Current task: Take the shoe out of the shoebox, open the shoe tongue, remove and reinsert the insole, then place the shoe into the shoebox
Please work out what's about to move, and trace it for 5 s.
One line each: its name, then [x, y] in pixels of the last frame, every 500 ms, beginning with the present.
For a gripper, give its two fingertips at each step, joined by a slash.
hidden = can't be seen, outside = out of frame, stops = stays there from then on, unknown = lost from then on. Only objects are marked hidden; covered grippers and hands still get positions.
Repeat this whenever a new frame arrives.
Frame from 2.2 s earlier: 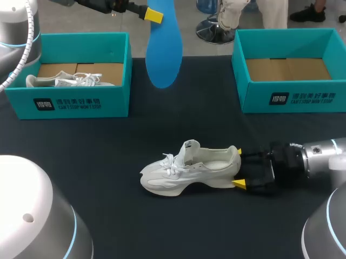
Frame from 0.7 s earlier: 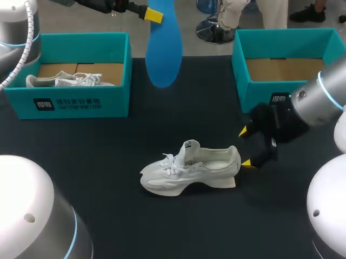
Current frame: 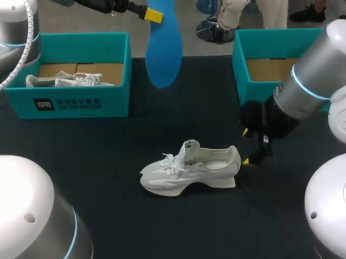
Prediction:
white sneaker: [191, 170] [191, 170] [191, 170] [191, 170] [191, 170] [191, 170] [191, 169] [192, 160] [194, 153] [198, 149] [203, 143]
blue and black insole: [163, 38] [171, 31] [168, 24] stops
robot's left gripper: [161, 19]/[161, 19] [167, 11]/[167, 11] [164, 4]/[164, 4] stops
robot's right gripper: [247, 164]/[246, 139] [247, 164]/[247, 140] [247, 162]/[246, 138] [225, 154]/[224, 130] [216, 157]/[214, 134] [212, 162]/[209, 140] [213, 162]/[213, 155] [212, 155]/[212, 154] [222, 137]/[222, 136] [224, 134]/[224, 133] [230, 131]/[230, 130]

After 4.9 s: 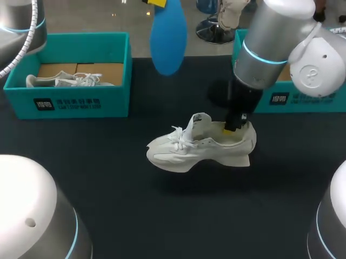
white sneaker: [202, 145] [209, 137] [216, 128] [220, 124] [218, 127] [215, 137] [210, 152] [206, 167] [205, 169] stops
robot's right gripper: [226, 133]/[226, 132] [234, 132]/[235, 131] [238, 135]/[240, 135] [239, 132]/[240, 132] [232, 140]/[233, 140] [229, 144]/[231, 144] [224, 165]/[225, 166] [220, 178]/[221, 179] [210, 174]/[224, 177] [207, 160]/[237, 167] [203, 158]/[234, 168]

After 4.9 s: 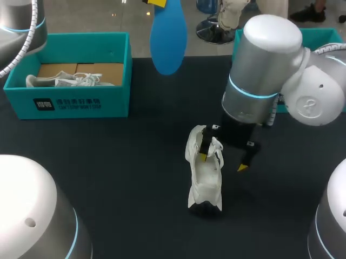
blue and black insole: [168, 24] [168, 24] [168, 24] [168, 24] [168, 24] [168, 24] [168, 24] [168, 24] [168, 24] [168, 24] [152, 33]
robot's left gripper: [165, 4]/[165, 4] [165, 4]/[165, 4] [165, 4]/[165, 4] [165, 4]/[165, 4] [165, 4]/[165, 4] [165, 4]/[165, 4] [165, 4]/[165, 4] [165, 4]/[165, 4] [165, 4]/[165, 4] [165, 4]/[165, 4] [148, 20]/[148, 21]
robot's right gripper: [206, 160]/[237, 168] [195, 145]/[224, 160] [192, 133]/[214, 148] [190, 129]/[208, 148] [187, 128]/[207, 146] [182, 121]/[197, 146] [188, 112]/[198, 140] [193, 102]/[201, 129] stops

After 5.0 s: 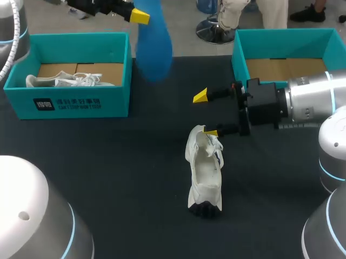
blue and black insole: [152, 33] [145, 61] [143, 80] [141, 83] [135, 95] [132, 106] [141, 118] [155, 129] [174, 135] [187, 133] [192, 128]
robot's left gripper: [148, 20]/[148, 21] [142, 62]/[142, 63] [140, 77]/[140, 78] [140, 78]/[140, 79] [139, 84]/[138, 86] [129, 105]/[128, 107] [137, 118]/[137, 120] [151, 131]/[150, 133] [171, 137]/[170, 139] [184, 134]/[184, 135] [189, 133]/[189, 134]
robot's right gripper: [194, 102]/[202, 128] [194, 102]/[202, 128] [194, 102]/[202, 128] [194, 102]/[202, 128] [194, 102]/[202, 128] [194, 102]/[202, 129] [194, 102]/[202, 129] [194, 102]/[202, 129] [194, 102]/[202, 128] [194, 103]/[202, 127] [197, 113]/[199, 118]

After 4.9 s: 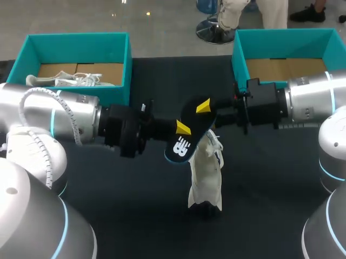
robot's left gripper: [189, 133]/[189, 134] [189, 131]/[189, 133] [177, 116]/[173, 132] [145, 92]/[133, 118] [140, 87]/[123, 111] [145, 77]/[124, 99] [167, 60]/[138, 77] [186, 58]/[152, 68] [188, 56]/[152, 63] [188, 56]/[153, 63] [168, 50]/[134, 64]

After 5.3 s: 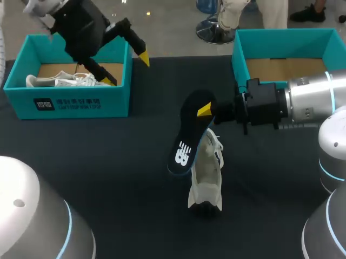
robot's left gripper: [146, 64]/[118, 83] [131, 72]/[115, 99] [132, 75]/[122, 103] [132, 75]/[122, 103] [123, 82]/[119, 102] [129, 98]/[130, 117] [157, 106]/[158, 128] [178, 104]/[178, 127] [183, 108]/[183, 124] [189, 114]/[189, 120] [188, 117]/[188, 119]

